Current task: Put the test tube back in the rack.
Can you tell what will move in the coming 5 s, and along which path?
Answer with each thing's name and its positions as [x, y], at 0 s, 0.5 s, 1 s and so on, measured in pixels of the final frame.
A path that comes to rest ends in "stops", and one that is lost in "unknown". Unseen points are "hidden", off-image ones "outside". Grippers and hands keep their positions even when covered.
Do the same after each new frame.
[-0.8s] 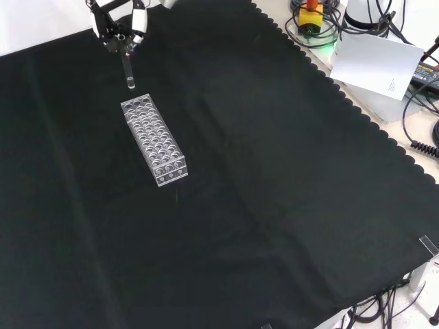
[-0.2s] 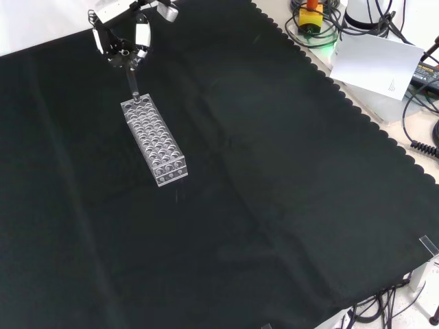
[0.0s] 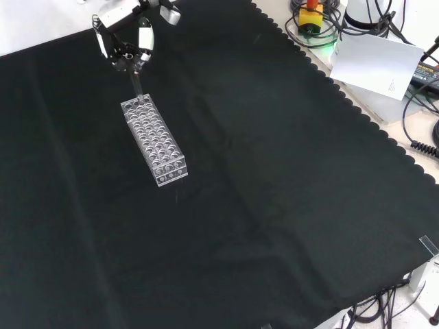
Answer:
clear test tube: [135, 80] [144, 88] [145, 93] [138, 94] [135, 97] [136, 98] [137, 98] [139, 102] [142, 108] [145, 113] [147, 117]
robot's hand: [127, 67] [136, 76] [137, 83] [131, 84] [126, 87] [127, 85] [130, 87] [129, 90] [134, 97] [137, 101] [141, 109]

